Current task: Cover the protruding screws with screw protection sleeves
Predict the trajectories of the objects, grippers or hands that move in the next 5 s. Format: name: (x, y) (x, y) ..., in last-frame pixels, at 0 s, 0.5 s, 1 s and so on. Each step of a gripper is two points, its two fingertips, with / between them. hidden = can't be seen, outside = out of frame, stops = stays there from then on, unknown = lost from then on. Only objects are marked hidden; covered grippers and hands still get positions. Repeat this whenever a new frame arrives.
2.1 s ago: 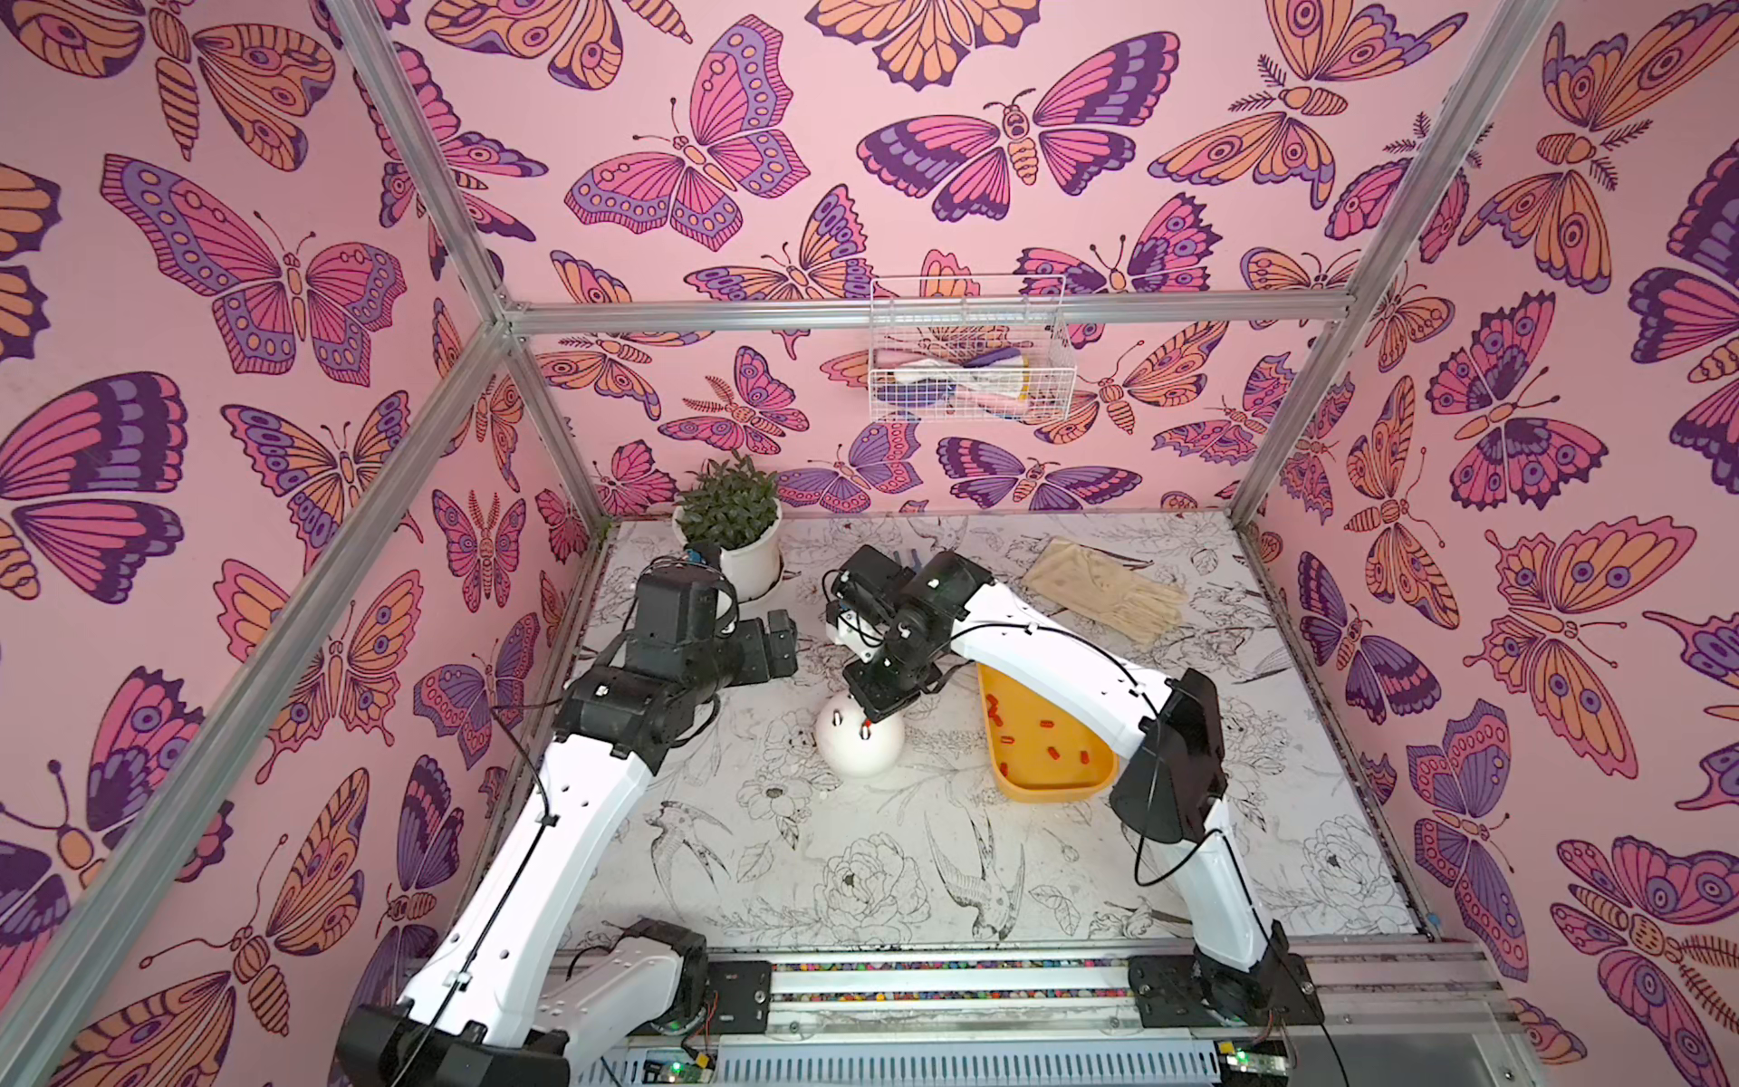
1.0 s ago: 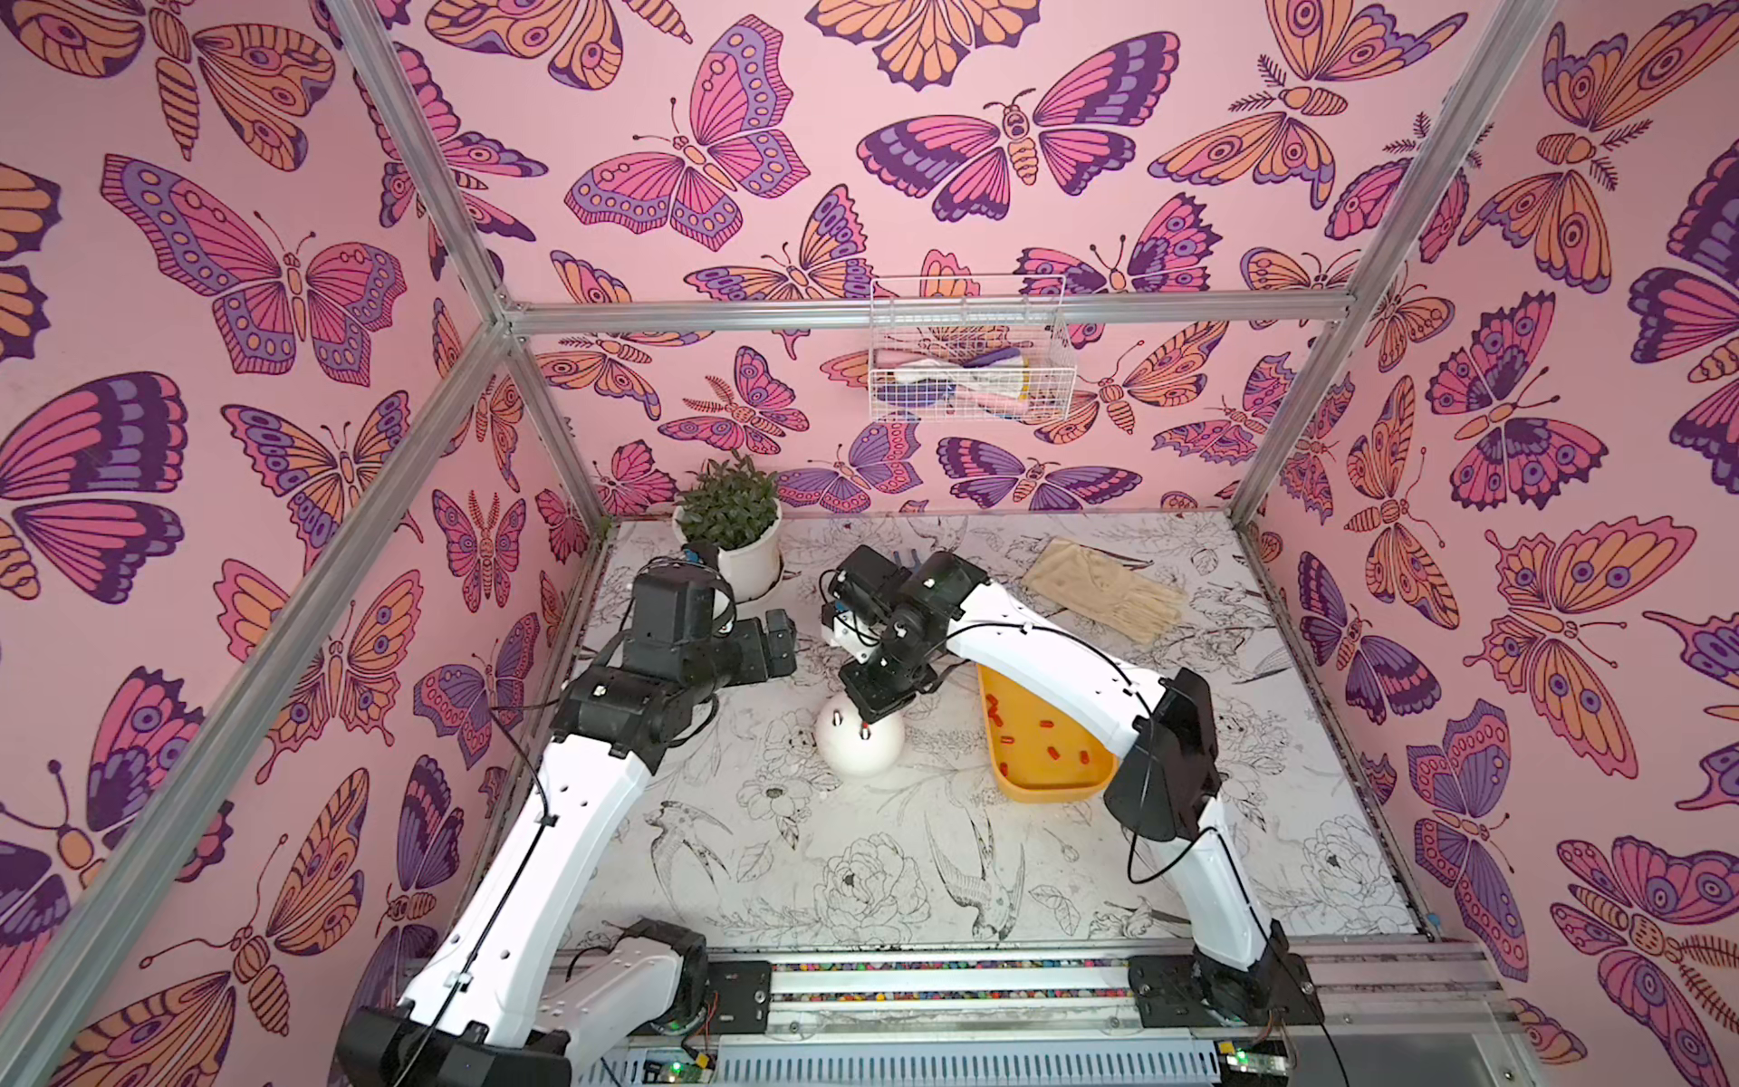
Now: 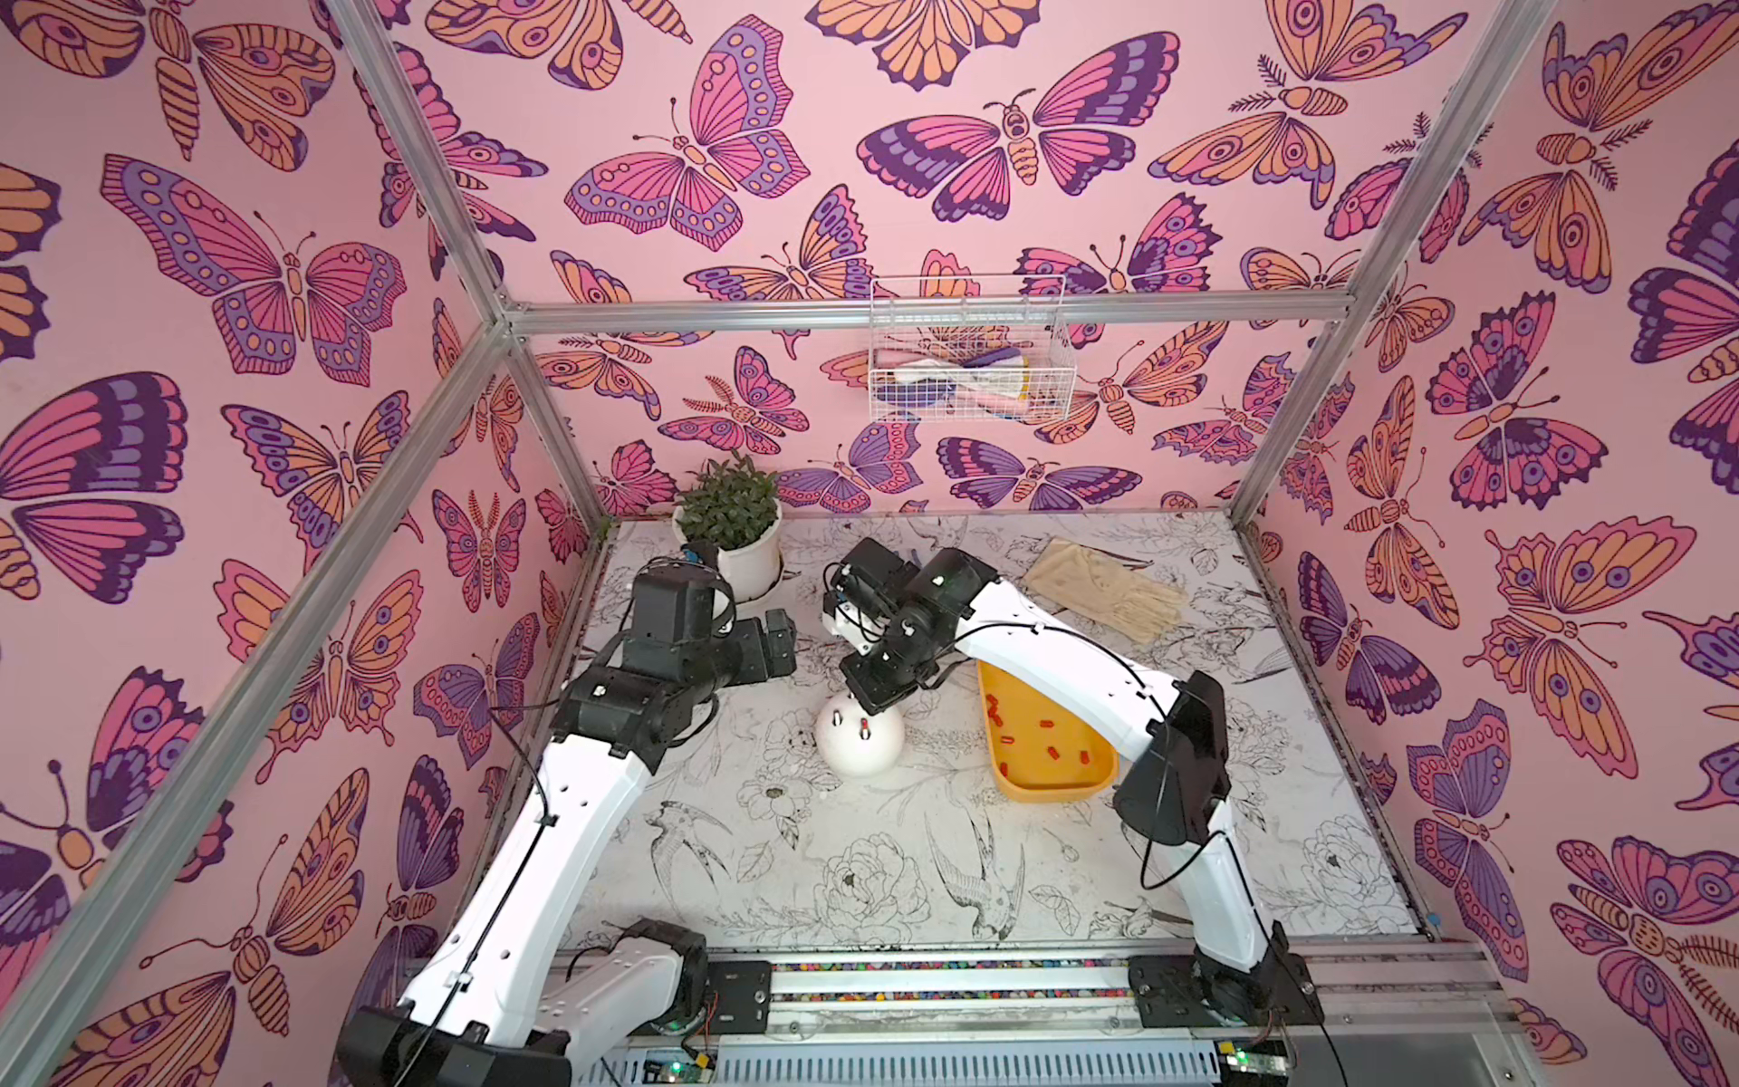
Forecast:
robot's left gripper: (724, 633)/(794, 624) (723, 634)/(793, 625) (721, 634)/(791, 624) (720, 634)/(790, 624) (718, 633)/(789, 624) (718, 633)/(788, 623) (769, 639)/(843, 637) (815, 667)/(889, 672) (833, 666)/(907, 675) stops
robot's right gripper: (860, 706)/(863, 704) (862, 718)/(863, 718) (862, 723)/(862, 723) (863, 725)/(863, 724) (864, 724)/(864, 724) (887, 703)/(892, 701) (997, 679)/(1006, 678) (1056, 693)/(1067, 693) (1066, 712)/(1078, 713) (1069, 727)/(1086, 732) (1056, 714)/(1075, 713)

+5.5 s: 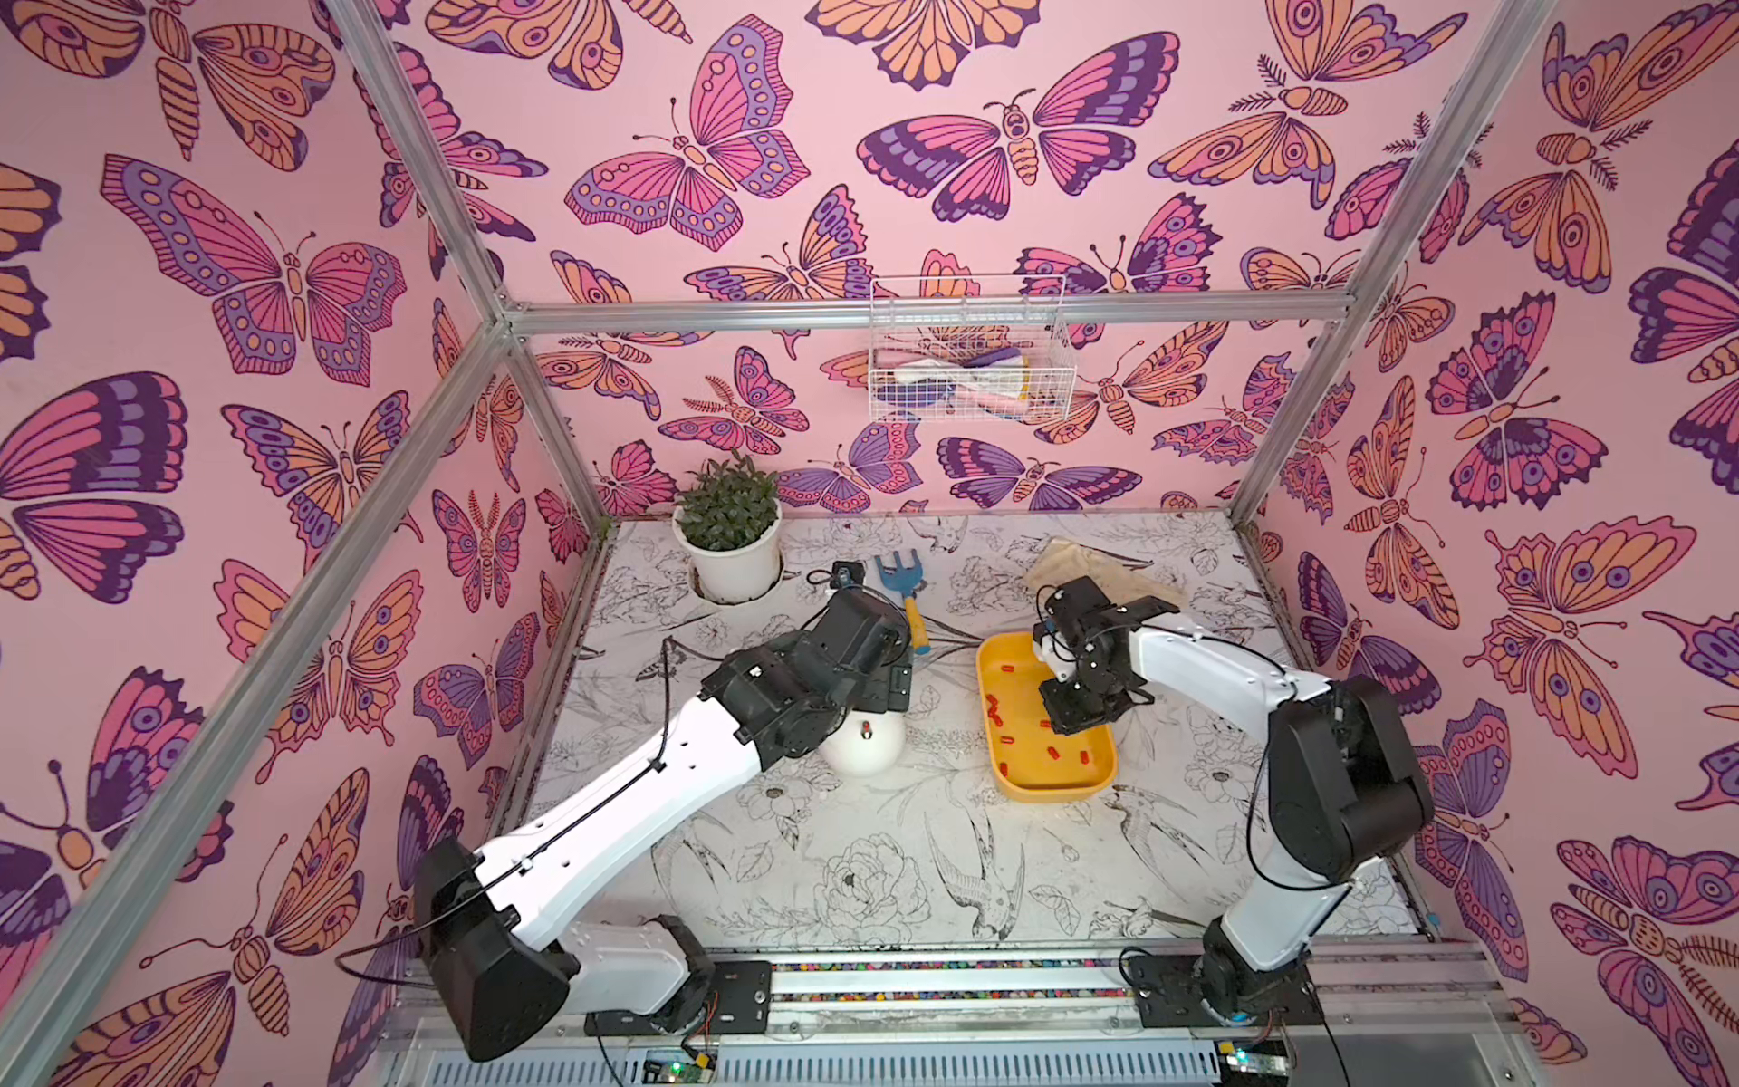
robot's left gripper: (821, 651)/(898, 658) (806, 649)/(883, 652) (803, 647)/(879, 650) (801, 647)/(878, 649) (799, 649)/(875, 651) (795, 652)/(872, 652) stops

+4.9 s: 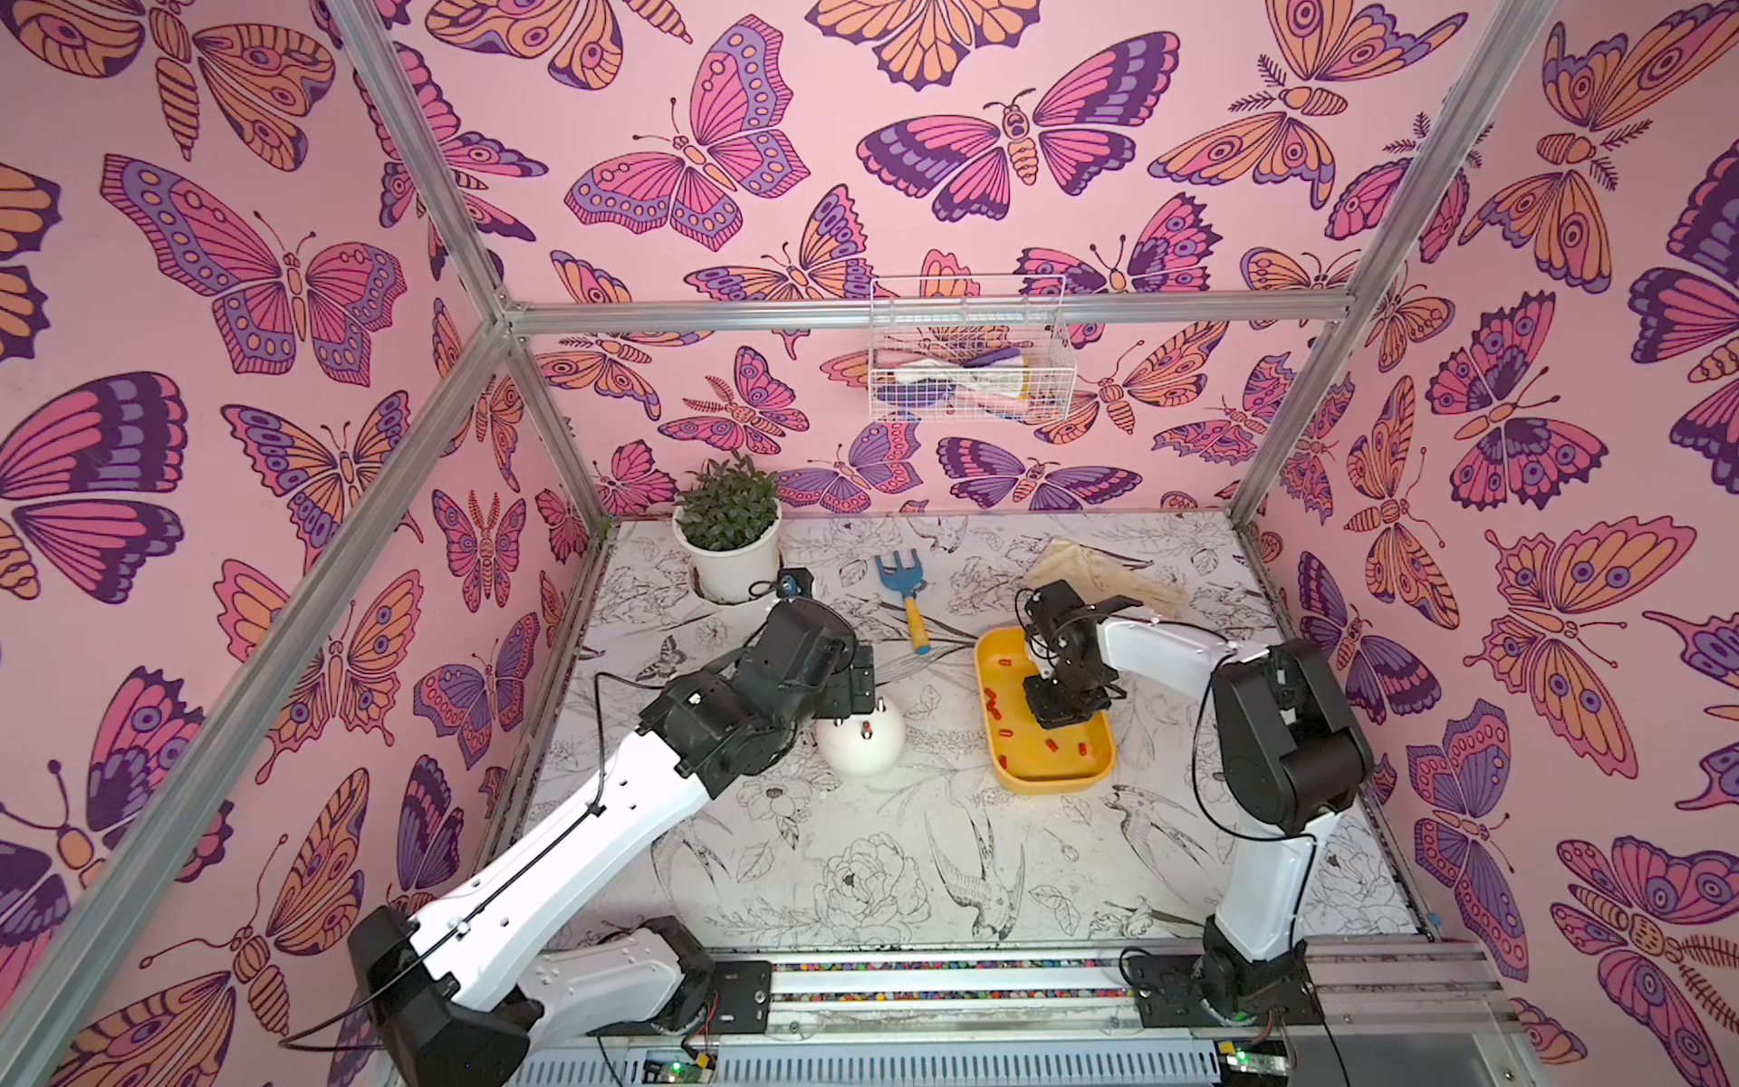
robot's left gripper: (788, 660)/(865, 658) (787, 660)/(864, 659) (788, 661)/(865, 659) (821, 662)/(894, 663) (877, 639)/(948, 642) (935, 642)/(1001, 648) (974, 639)/(1039, 647) (990, 638)/(1054, 646) stops
robot's right gripper: (1045, 726)/(1052, 725) (1044, 726)/(1051, 725) (1045, 726)/(1049, 725) (1046, 711)/(1049, 710) (1047, 702)/(1050, 701) (1045, 685)/(1048, 684) stops

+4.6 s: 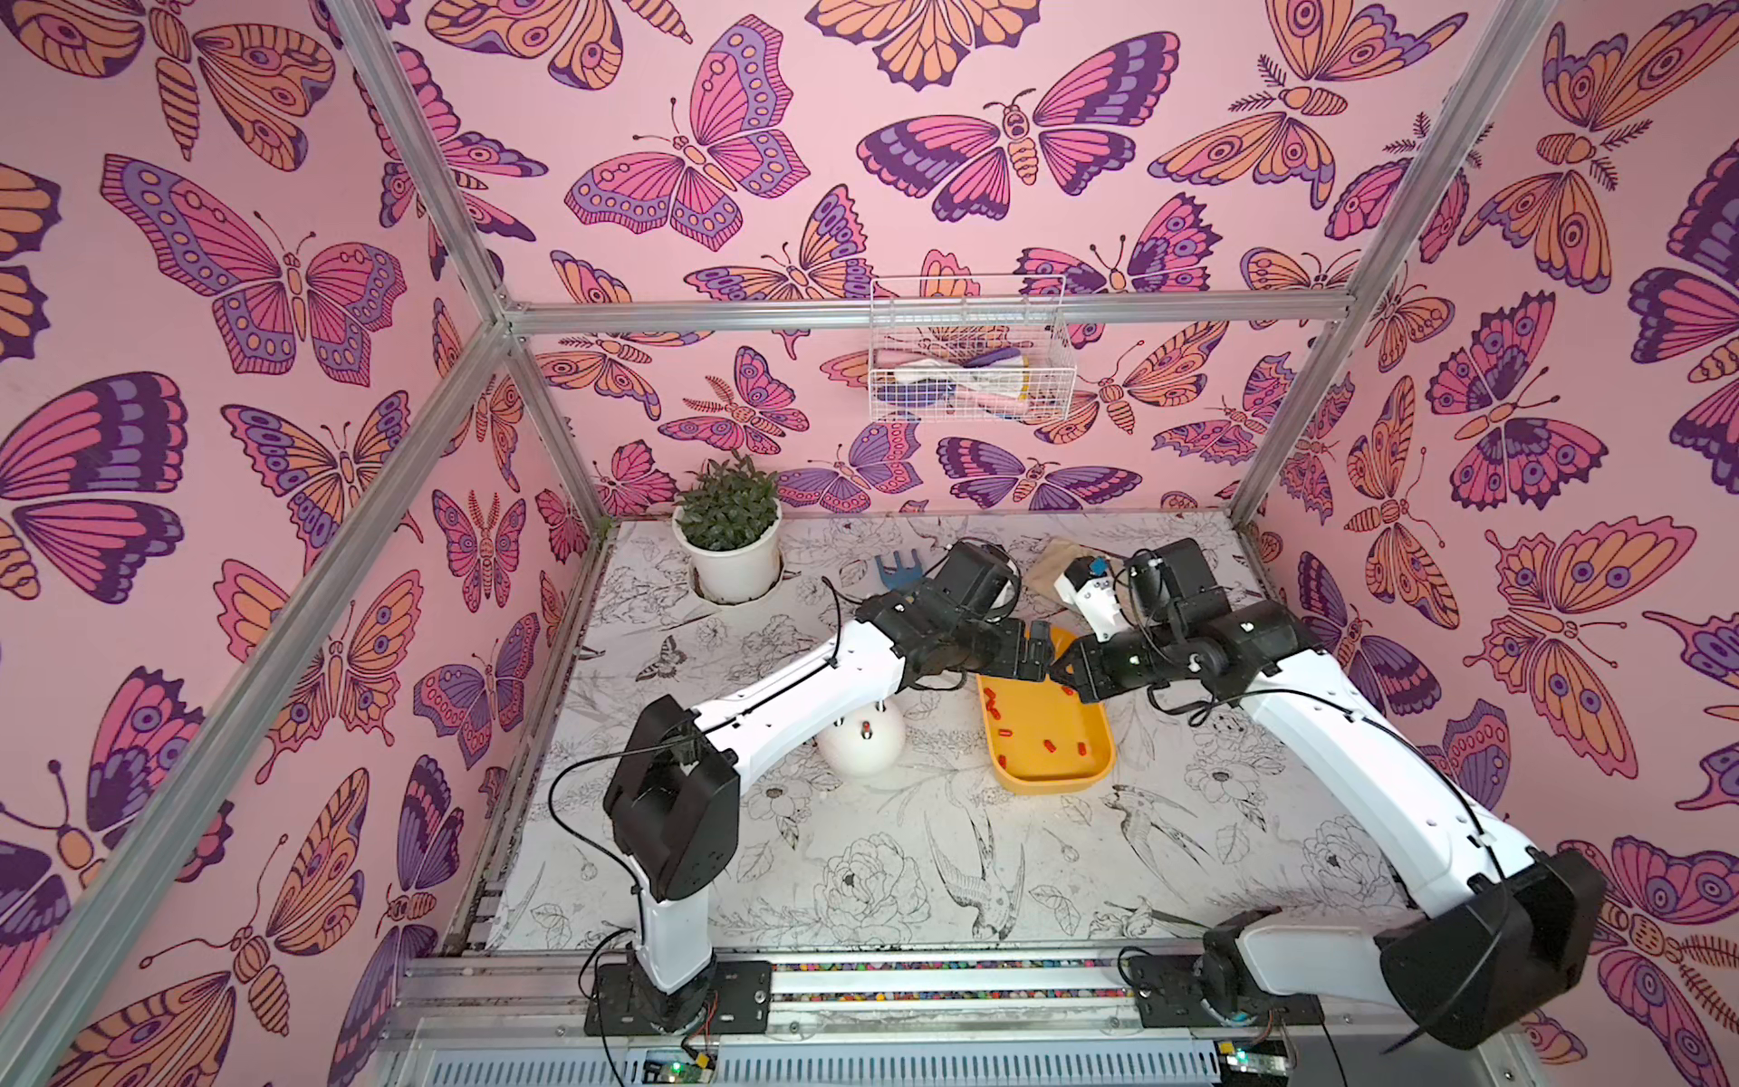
red screw sleeve: (1049, 674) (1049, 674) (1049, 674) (1035, 666) (997, 660) (949, 661) (916, 675) (904, 683) (891, 691) (885, 697) (881, 703)
robot's left gripper: (990, 644)/(1054, 651) (990, 644)/(1054, 651) (988, 644)/(1053, 651) (959, 611)/(1025, 615) (812, 585)/(879, 578) (733, 604)/(805, 595) (721, 639)/(792, 630) stops
robot's right gripper: (1050, 673)/(1054, 672) (1051, 673)/(1053, 672) (1050, 673)/(1052, 672) (1047, 670)/(1049, 669) (998, 667)/(1000, 666) (951, 666)/(953, 665) (918, 673)/(920, 672) (904, 686)/(905, 686) (890, 689)/(892, 688) stops

